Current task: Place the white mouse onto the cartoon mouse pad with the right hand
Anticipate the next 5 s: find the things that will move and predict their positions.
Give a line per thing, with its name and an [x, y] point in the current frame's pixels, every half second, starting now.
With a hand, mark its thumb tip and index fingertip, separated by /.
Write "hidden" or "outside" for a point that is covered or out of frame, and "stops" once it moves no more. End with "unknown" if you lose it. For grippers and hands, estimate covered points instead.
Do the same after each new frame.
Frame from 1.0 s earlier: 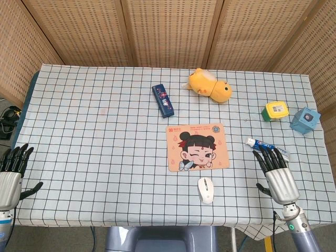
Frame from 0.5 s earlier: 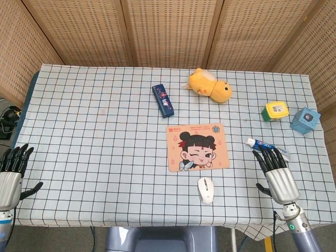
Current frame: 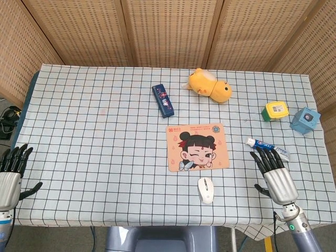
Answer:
white computer mouse: [206, 190] [206, 190] [206, 190] [206, 190] [206, 190] [206, 190] [206, 190] [206, 190] [207, 183] [205, 167] [200, 156]
right robot hand: [255, 185]/[251, 152] [247, 179]/[233, 155] [225, 186]/[210, 180] [211, 195]/[199, 193] [207, 195]/[195, 192] [206, 194]/[194, 191] [208, 195]/[194, 194] [211, 196]/[197, 196] [212, 189]/[197, 190] [209, 174]/[194, 175] [204, 162]/[188, 164]

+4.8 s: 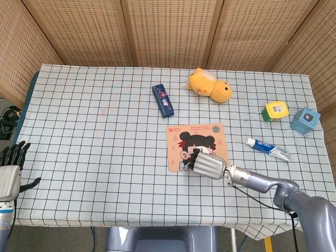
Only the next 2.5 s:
white computer mouse: [201, 158] [198, 151] [197, 146] stops
right robot hand: [205, 165]/[190, 166] [203, 157]/[186, 159] [202, 154]/[184, 155] [202, 155]/[183, 151] [206, 156]/[190, 143] [235, 164]/[226, 142]

